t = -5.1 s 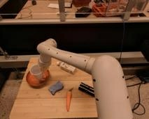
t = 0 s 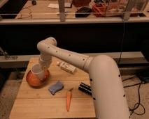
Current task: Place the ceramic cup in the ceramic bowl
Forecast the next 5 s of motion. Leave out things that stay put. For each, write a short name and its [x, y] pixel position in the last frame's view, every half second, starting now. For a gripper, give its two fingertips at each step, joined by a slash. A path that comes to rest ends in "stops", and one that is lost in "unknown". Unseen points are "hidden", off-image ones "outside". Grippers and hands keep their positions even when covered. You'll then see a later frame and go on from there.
robot's right gripper: [47, 70]/[43, 71] [47, 70]/[43, 71] [46, 70]/[44, 70] [46, 70]/[44, 70] [47, 70]/[43, 71] [47, 70]/[43, 71] [47, 70]/[43, 70] [47, 70]/[43, 70] [51, 69]/[37, 71] [51, 69]/[36, 70] [52, 69]/[37, 69]

